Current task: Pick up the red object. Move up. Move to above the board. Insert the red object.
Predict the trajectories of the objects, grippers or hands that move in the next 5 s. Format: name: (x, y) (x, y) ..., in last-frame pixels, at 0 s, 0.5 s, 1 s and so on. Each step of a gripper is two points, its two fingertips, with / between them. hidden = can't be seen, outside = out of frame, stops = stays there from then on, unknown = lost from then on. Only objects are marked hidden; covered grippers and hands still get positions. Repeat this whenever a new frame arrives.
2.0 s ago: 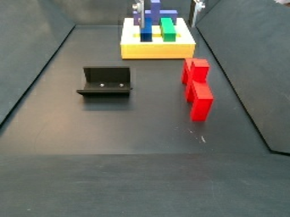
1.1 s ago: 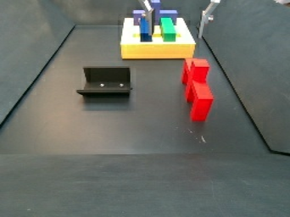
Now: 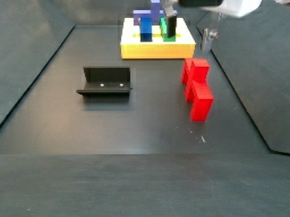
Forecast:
red three-legged block: (198, 88) (198, 88) (198, 88) (198, 88) (199, 88) (202, 88) (204, 87) (203, 86) (212, 60) (229, 17) (224, 3)
gripper: (171, 36)/(202, 49) (179, 47)/(199, 64) (188, 53)/(197, 73) (196, 59)/(203, 79) (196, 63)/(201, 76) (200, 65)/(204, 74) (202, 64)/(206, 73) (204, 65)/(208, 74) (209, 45)/(214, 53) outside outside

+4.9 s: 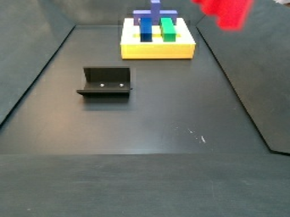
red three-legged block: (224, 3) hidden hidden hidden hidden hidden (155, 0) (155, 4) (156, 8) stops

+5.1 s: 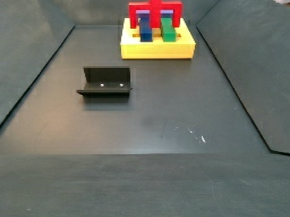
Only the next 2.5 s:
red three-legged block: (155, 10) (156, 8) (157, 11) (158, 16) (158, 20) (157, 22)
gripper: outside outside outside (151, 2)/(163, 2) (151, 7)/(163, 6) (150, 9)/(162, 9)

